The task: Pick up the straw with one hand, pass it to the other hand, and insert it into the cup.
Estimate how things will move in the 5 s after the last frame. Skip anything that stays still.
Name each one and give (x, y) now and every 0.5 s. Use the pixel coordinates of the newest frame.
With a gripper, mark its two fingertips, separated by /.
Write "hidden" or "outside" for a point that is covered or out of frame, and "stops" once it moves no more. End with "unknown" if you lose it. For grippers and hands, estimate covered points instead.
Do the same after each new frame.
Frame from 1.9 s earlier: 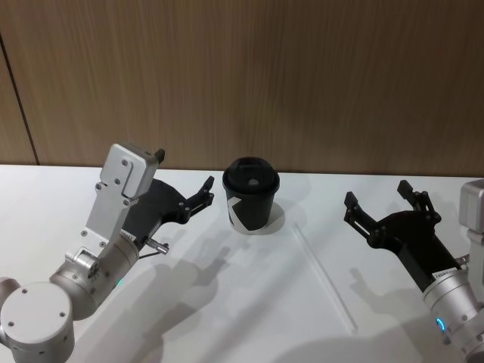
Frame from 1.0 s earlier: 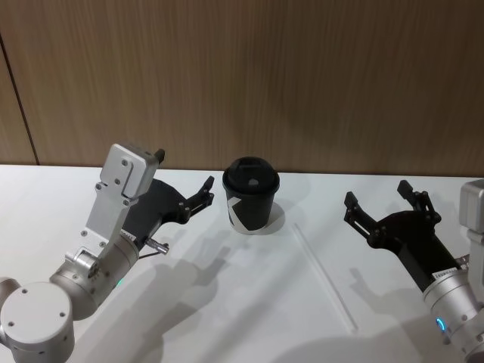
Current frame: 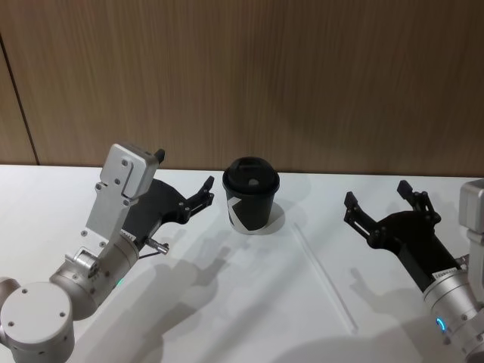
robot's right gripper: (349, 197)/(401, 185) (347, 210)/(396, 192) (346, 236)/(391, 215) (338, 258)/(381, 237) (323, 279)/(365, 255) (316, 298)/(357, 271) (312, 300)/(354, 274) (313, 299)/(355, 275) (313, 304)/(354, 280) (313, 308)/(354, 284) (312, 310)/(353, 286)

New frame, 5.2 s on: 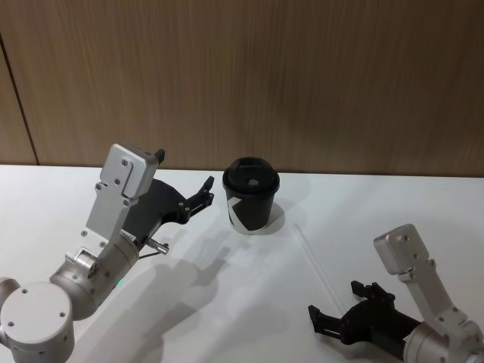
translucent white straw: (324, 278) (324, 278) (324, 278) (324, 278) (312, 274) (305, 271) (330, 263) (372, 240) (384, 210) (376, 178) (336, 162)
robot's right gripper: (312, 311)/(353, 286) (313, 312)/(354, 288) (314, 314)/(354, 291) (322, 310)/(346, 296) (333, 306)/(339, 303) (336, 305)/(338, 304) (353, 298)/(354, 298) (401, 275)/(402, 274) (425, 248)/(427, 247) (415, 224)/(417, 223) (383, 209)/(384, 207)

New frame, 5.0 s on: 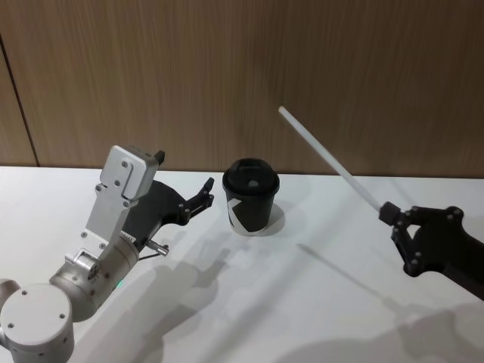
translucent white straw: (336, 162) (299, 153) (266, 149) (246, 148) (239, 149) (238, 148) (237, 147) (237, 147) (237, 147) (237, 147) (240, 143)
robot's left gripper: (163, 152)/(210, 179) (163, 152)/(210, 179) (163, 152)/(210, 179) (163, 152)/(210, 179) (167, 153)/(213, 181) (180, 147)/(226, 177) (181, 144)/(225, 176) (172, 145)/(212, 179) (176, 129)/(214, 163) (192, 116)/(228, 147) (211, 113)/(244, 142)
robot's right gripper: (383, 209)/(384, 207) (348, 201)/(349, 199) (320, 200)/(321, 198) (304, 200)/(306, 198) (300, 200)/(301, 199) stops

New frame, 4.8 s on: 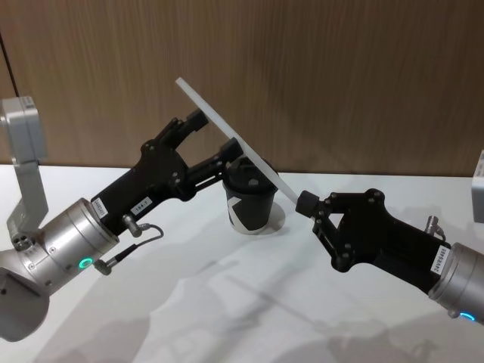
robot's left gripper: (205, 113)/(239, 143) (218, 112)/(249, 140) (222, 111)/(250, 138) (219, 109)/(245, 137) (221, 111)/(240, 132) (225, 119)/(232, 127) (224, 123)/(227, 126) (224, 124)/(225, 125) (224, 124)/(225, 125) (233, 127)/(234, 129) (241, 128)/(243, 130)
robot's right gripper: (298, 200)/(299, 199) (298, 200)/(299, 199) (298, 200)/(299, 199) (298, 201)/(299, 199) (298, 200)/(299, 199) (298, 200)/(299, 199) (298, 201)/(299, 199) (296, 202)/(299, 196) (285, 211)/(303, 184) (278, 224)/(311, 174) (278, 225)/(312, 173)

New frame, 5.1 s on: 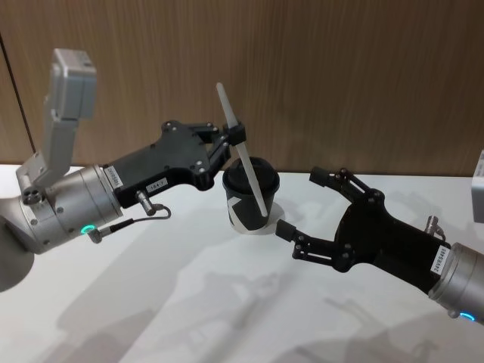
translucent white straw: (242, 150) (236, 131) (243, 121) (248, 114) (252, 114) (254, 117) (254, 120) (255, 123) (255, 127) (253, 162) (252, 190)
robot's left gripper: (242, 127)/(243, 128) (240, 111)/(242, 112) (248, 101)/(249, 103) (253, 95)/(255, 97) (257, 95)/(259, 96) (259, 98)/(260, 99) (258, 99)/(260, 101) (259, 103)/(260, 105) (259, 106)/(260, 107) (257, 102)/(267, 111) (250, 93)/(276, 120)

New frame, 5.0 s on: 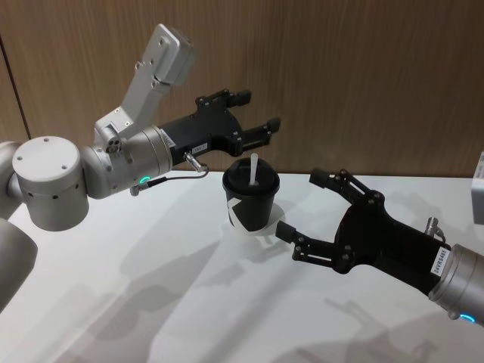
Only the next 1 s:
robot's left gripper: (250, 93)/(276, 120) (243, 96)/(278, 133) (238, 104)/(273, 142)
robot's right gripper: (278, 225)/(312, 173) (279, 201)/(316, 156) (288, 135)/(332, 114)

